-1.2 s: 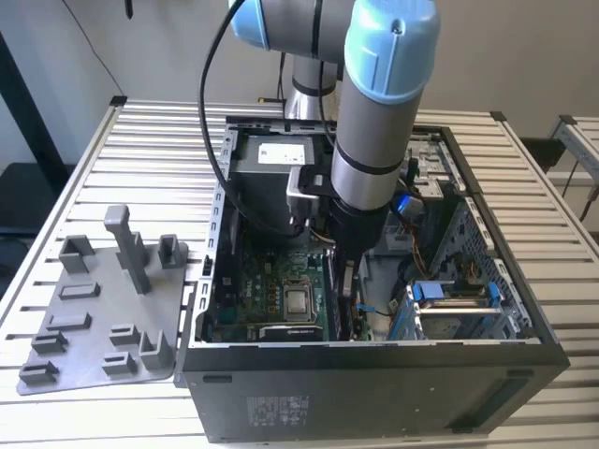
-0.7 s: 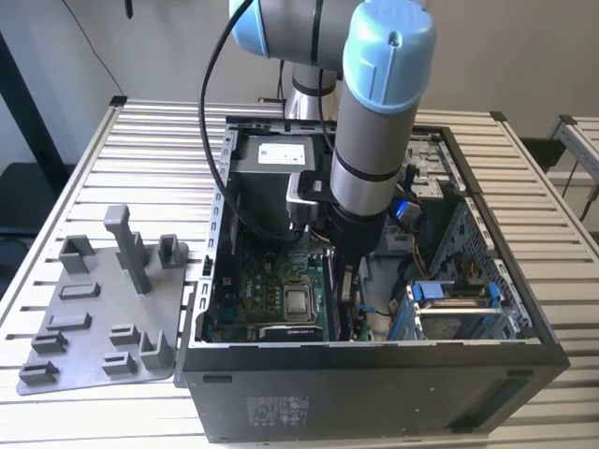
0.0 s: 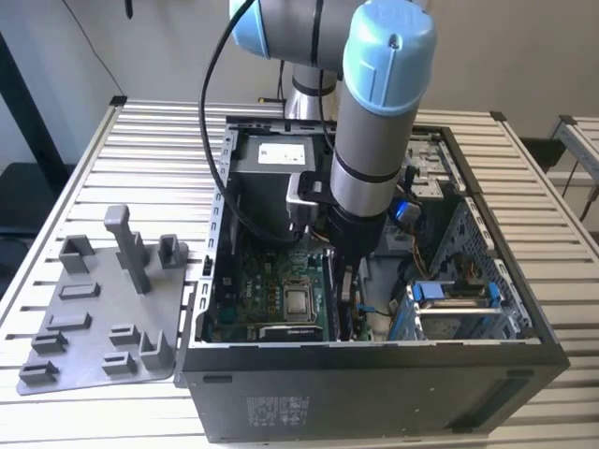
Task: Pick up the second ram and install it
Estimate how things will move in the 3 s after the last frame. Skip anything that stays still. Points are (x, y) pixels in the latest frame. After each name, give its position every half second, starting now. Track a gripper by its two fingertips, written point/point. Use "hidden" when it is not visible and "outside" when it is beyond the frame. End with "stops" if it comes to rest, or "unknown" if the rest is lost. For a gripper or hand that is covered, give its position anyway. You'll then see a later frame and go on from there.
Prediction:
robot gripper: (343, 315)/(341, 286) (345, 303)/(342, 274) (347, 287)/(344, 259) (349, 271)/(346, 244) (350, 258)/(347, 231) (351, 253)/(348, 226) (351, 253)/(348, 226)

